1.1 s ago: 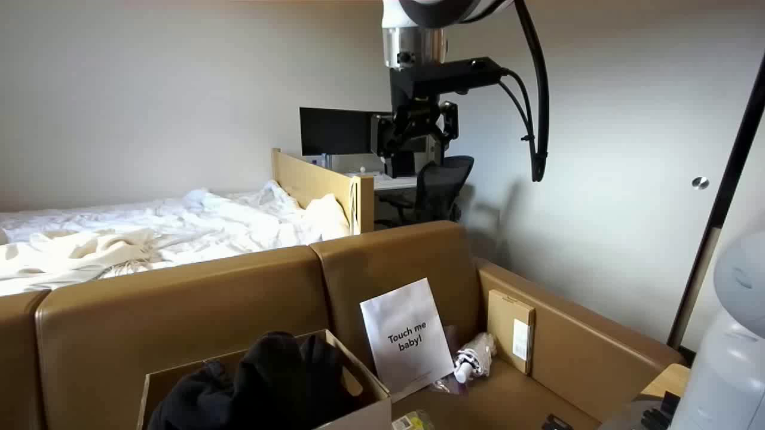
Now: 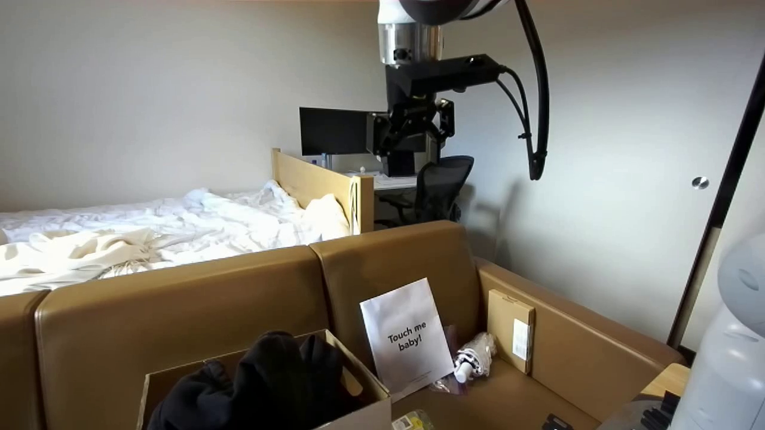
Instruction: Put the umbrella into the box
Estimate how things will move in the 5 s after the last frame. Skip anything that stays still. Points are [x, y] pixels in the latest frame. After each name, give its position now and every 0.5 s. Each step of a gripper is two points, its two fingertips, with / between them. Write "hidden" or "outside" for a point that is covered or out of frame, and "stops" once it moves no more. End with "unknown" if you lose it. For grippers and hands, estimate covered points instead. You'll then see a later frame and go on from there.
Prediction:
folded white umbrella: [475, 357] [475, 357] [475, 357] [475, 357] [475, 357] [475, 357] [475, 357] [475, 357] [476, 358] [477, 359] [477, 339]
black robot gripper: [384, 162]/[438, 158] [404, 189]/[450, 176] [461, 232]/[503, 227] [473, 243]/[514, 243] [480, 260]/[518, 265] [478, 284]/[514, 294] [477, 309]/[510, 322] [468, 358]/[501, 370] [464, 365]/[493, 374] [461, 369]/[485, 376] [458, 349]/[481, 355]

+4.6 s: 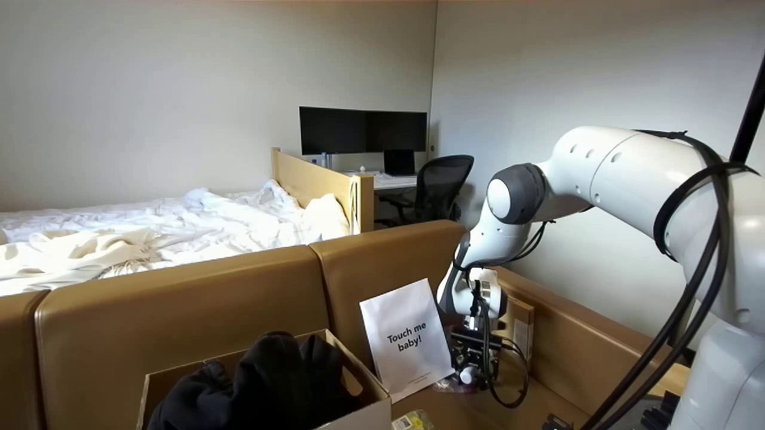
folded white umbrella: [477, 360] [477, 334] [478, 308] [475, 284] [431, 285] [387, 287] [326, 315] [268, 344] [273, 360] [275, 372] [273, 371]
black robot gripper: [460, 370]/[483, 376] [458, 344]/[481, 350] [455, 318]/[479, 323] [450, 294]/[474, 299] [404, 299]/[427, 303] [358, 304]/[380, 307] [289, 331]/[313, 330] [223, 358]/[249, 352] [217, 350]/[248, 345] [213, 334]/[249, 330] [227, 289]/[266, 291]

